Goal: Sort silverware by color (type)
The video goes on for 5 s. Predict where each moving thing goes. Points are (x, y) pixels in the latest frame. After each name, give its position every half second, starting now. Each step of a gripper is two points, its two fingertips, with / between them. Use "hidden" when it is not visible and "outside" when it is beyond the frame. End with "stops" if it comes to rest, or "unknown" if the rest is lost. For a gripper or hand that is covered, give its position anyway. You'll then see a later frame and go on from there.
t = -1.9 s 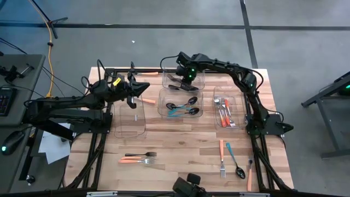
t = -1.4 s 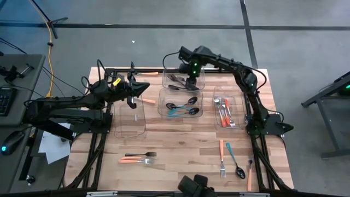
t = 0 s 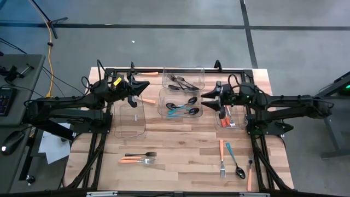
peach-handled fork: (222, 159) (222, 159) (222, 159) (222, 159) (222, 157) (223, 157) (222, 156) (209, 147) (195, 121) (181, 94) (174, 97)
robot's left gripper: (150, 82)/(150, 82) (150, 82)/(150, 82) (150, 82)/(150, 82) (150, 83)/(150, 83) (150, 83)/(150, 83) (150, 83)/(150, 83) (150, 83)/(150, 83) (150, 83)/(150, 83) (156, 85)/(156, 88) (166, 84)/(167, 92) (174, 87)/(174, 94)
robot's right gripper: (201, 102)/(201, 96) (201, 102)/(201, 96) (203, 117)/(202, 116) (219, 147)/(222, 147) (222, 155)/(227, 155) (222, 155)/(227, 155) (222, 154)/(223, 154) (203, 143)/(203, 142) (182, 99)/(182, 98) (180, 93)/(180, 92) (172, 96)/(172, 95)

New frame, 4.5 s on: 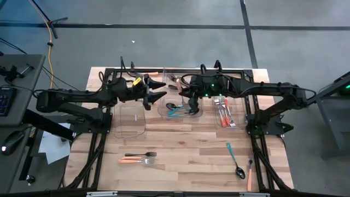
peach-handled fork: (181, 94) (174, 97) (172, 99) (166, 95) (154, 96) (154, 100) (151, 99) (148, 99) (138, 104) (129, 113) (128, 117)
robot's left gripper: (166, 84)/(167, 92) (174, 87)/(174, 94) (176, 89)/(177, 91) (170, 85)/(170, 87) (158, 86)/(158, 88) (157, 90)/(158, 92) (149, 88)/(149, 90) (149, 88)/(149, 90) (137, 91)/(138, 93) (131, 104)/(132, 105) (128, 110)/(130, 111)
robot's right gripper: (180, 93)/(180, 92) (172, 96)/(172, 95) (172, 97)/(172, 96) (176, 96)/(178, 91) (193, 95)/(195, 88) stops

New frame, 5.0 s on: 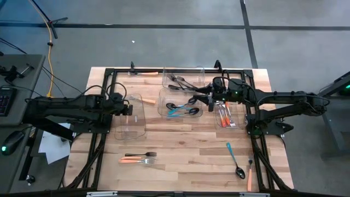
peach-handled fork: (128, 117) (136, 121) stops
robot's left gripper: (128, 110)/(130, 111) (129, 107)/(133, 107) (136, 76)/(138, 79) (139, 77)/(141, 81) (139, 74)/(141, 78) (144, 81)/(147, 84) (151, 93)/(152, 97) (152, 99)/(151, 103) (153, 99)/(152, 103) (153, 99)/(153, 103) (150, 91)/(150, 95)
robot's right gripper: (194, 96)/(195, 91) (194, 96)/(195, 91) (194, 90)/(195, 85) stops

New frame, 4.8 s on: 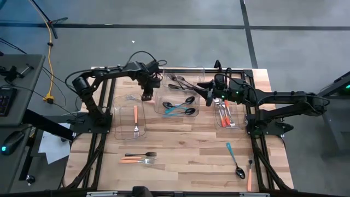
robot's left gripper: (152, 92)/(152, 96) (150, 91)/(150, 95) (152, 98)/(152, 98) (153, 95)/(153, 95) (155, 97)/(155, 97) (159, 102)/(159, 102) (152, 90)/(152, 90) (151, 95)/(151, 95) (149, 99)/(149, 99) (151, 100)/(151, 100) (152, 103)/(152, 103)

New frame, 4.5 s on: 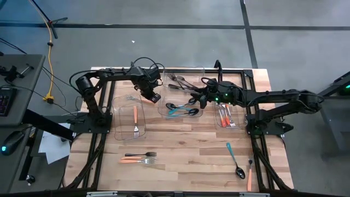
peach-handled fork: (136, 121) (136, 121) (136, 121) (136, 121) (136, 121) (136, 121) (136, 121) (137, 119) (138, 116) (141, 114) (146, 113)
peach-handled fork: (141, 100) (140, 100) (140, 100) (139, 100) (139, 100) (139, 100) (139, 99) (138, 99) (138, 97) (138, 95) (138, 93)
clear plastic container: (129, 117) (129, 117) (129, 117) (129, 117) (129, 117) (129, 117) (129, 117) (130, 114) (132, 112) (134, 110) (138, 109)
robot's left gripper: (151, 100)/(151, 100) (152, 102)/(152, 102) (152, 100)/(152, 100) (152, 95)/(152, 95) (152, 97)/(152, 97) (156, 97)/(156, 97) (152, 99)/(152, 99) (150, 101)/(150, 101) (151, 94)/(151, 94) (150, 89)/(150, 89) (152, 84)/(152, 84)

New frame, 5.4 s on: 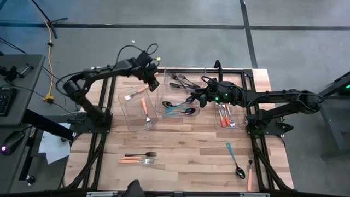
peach-handled fork: (146, 113) (145, 114) (143, 116) (141, 120) (138, 123) stops
clear plastic container: (138, 109) (137, 110) (135, 114) (132, 118) (129, 120) stops
robot's left gripper: (159, 84)/(159, 84) (152, 89)/(152, 89) (154, 103)/(154, 103) (153, 120)/(153, 120) (149, 132)/(149, 132) (151, 81)/(151, 81) (147, 63)/(149, 66) (147, 70)/(153, 74) (147, 80)/(153, 84) (144, 87)/(149, 90) (144, 88)/(147, 90)

